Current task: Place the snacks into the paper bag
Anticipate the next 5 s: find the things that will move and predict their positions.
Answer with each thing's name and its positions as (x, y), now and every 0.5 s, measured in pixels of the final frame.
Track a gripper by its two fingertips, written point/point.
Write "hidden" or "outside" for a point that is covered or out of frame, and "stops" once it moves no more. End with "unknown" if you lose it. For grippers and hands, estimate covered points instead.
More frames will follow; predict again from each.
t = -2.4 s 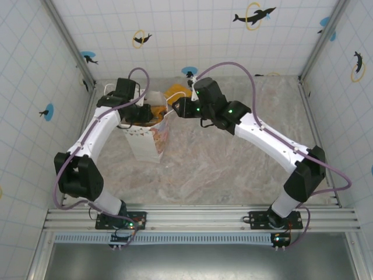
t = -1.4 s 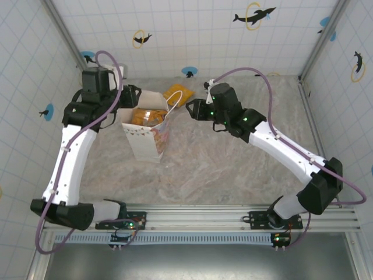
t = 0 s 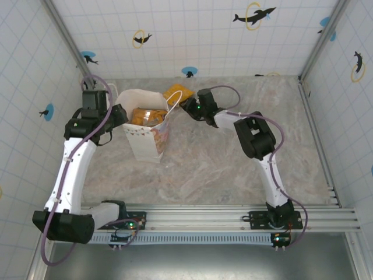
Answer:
yellow-orange snack pouch: (178, 95) (177, 95) (177, 94) (175, 93) (175, 93) (175, 93) (174, 93) (174, 93) (175, 95) (180, 102) (188, 112)
robot's right gripper: (180, 104)/(186, 109) (177, 101)/(182, 108) (177, 101)/(178, 104) (185, 111)/(185, 111) (190, 92)/(194, 96) (190, 90)/(194, 95) (190, 88)/(193, 93) (189, 87)/(191, 92) (189, 90)/(189, 90) (192, 96)/(192, 96) (207, 108)/(207, 108)

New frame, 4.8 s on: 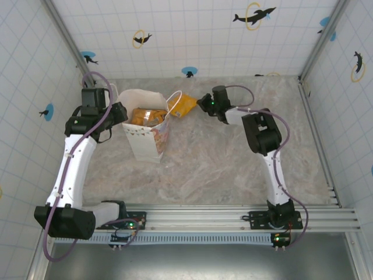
yellow-orange snack pouch: (182, 105) (203, 125) (213, 140) (214, 141) (214, 141) (214, 132) (212, 117) (197, 79) (174, 88) (151, 98) (144, 112)
robot's right gripper: (198, 101)/(198, 101) (219, 117)/(219, 117) (230, 129)/(237, 133) (222, 137)/(232, 140) (218, 149)/(226, 150) (221, 148)/(221, 148) (223, 129)/(223, 129) (204, 91)/(204, 91) (168, 87)/(168, 87) (159, 107)/(159, 107) (152, 110)/(158, 109)

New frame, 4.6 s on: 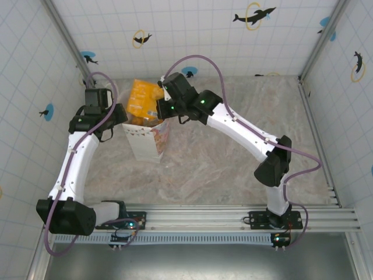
white paper bag with handles: (146, 124) (146, 124) (146, 124) (146, 124) (146, 124) (150, 124) (173, 124) (189, 124) (196, 125) (202, 125) (202, 125)
yellow-orange snack pouch: (145, 100) (143, 117) (144, 117) (144, 117) (144, 117) (149, 116) (173, 115) (190, 115) (196, 117) (202, 118) (202, 118)
orange and silver snack packet: (149, 117) hidden hidden (149, 118) (149, 118) (149, 118) hidden hidden hidden (202, 123) (202, 123)
robot's left gripper: (119, 113)/(123, 112) (111, 112)/(121, 108) (101, 98)/(113, 93) (110, 92)/(110, 91) (112, 91)/(112, 91) (113, 91)/(113, 91) (130, 90)/(130, 90) (167, 99)/(168, 98) (140, 95)/(158, 91) (111, 121)/(130, 113) (106, 143)/(125, 136)
robot's right gripper: (158, 109)/(158, 109) (152, 110)/(159, 108) (176, 100)/(185, 98) (184, 103)/(195, 103) (177, 97)/(187, 97) (168, 102)/(168, 102) (187, 92)/(187, 92) (225, 95)/(225, 95) (240, 100)/(250, 102) (254, 119)/(272, 124) (257, 145)/(275, 150)

